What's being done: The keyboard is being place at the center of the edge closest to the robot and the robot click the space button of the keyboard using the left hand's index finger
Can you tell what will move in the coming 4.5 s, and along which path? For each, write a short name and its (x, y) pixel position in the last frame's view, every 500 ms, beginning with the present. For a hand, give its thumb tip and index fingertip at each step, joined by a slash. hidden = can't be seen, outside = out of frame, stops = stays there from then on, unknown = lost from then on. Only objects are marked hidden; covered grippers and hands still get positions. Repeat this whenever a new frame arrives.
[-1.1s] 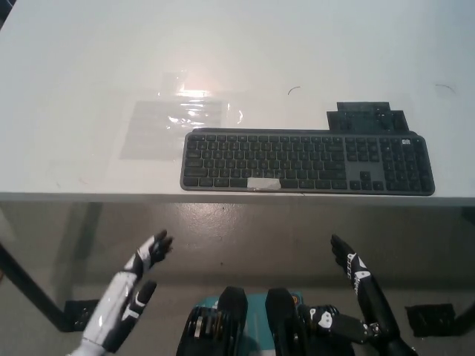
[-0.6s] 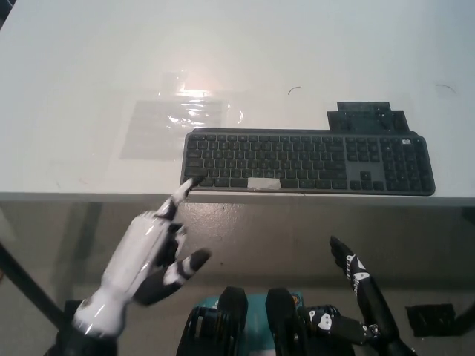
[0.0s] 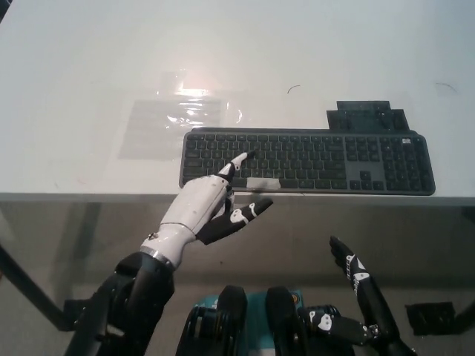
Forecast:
left robot hand: (271, 200)/(255, 153) (277, 208)/(258, 169) (284, 217)/(262, 182) (294, 225)/(273, 185) (289, 224)/(272, 185) (289, 256)/(277, 206) (260, 306)/(258, 244) (220, 319)/(224, 265) (188, 308)/(193, 272) (181, 306)/(186, 272)

